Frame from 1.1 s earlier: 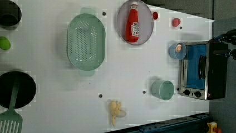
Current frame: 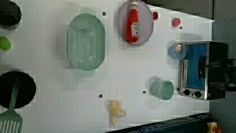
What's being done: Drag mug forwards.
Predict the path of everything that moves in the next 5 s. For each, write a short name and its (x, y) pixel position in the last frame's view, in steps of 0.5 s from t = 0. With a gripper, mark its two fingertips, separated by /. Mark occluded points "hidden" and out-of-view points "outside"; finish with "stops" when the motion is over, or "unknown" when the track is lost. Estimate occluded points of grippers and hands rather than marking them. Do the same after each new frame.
green mug: (163, 90) (163, 90) (163, 90) (163, 90) (163, 88) (163, 84) (164, 75) (167, 65) (168, 58) (167, 51) (165, 42)
black robot gripper: (206, 66)/(209, 83) (189, 68)/(191, 84) (173, 70)/(174, 85) (165, 75)/(166, 85) (163, 77)/(164, 82) (164, 72)/(165, 75) (166, 65)/(166, 67) (168, 54)/(168, 57) (167, 45)/(168, 49) (166, 39)/(166, 43) (163, 30)/(164, 33)

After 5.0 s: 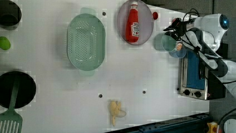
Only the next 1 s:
green mug: (165, 42) (165, 35) (165, 32)
black robot gripper: (163, 30)/(164, 34) (163, 23)/(164, 26) (166, 17)/(166, 27)

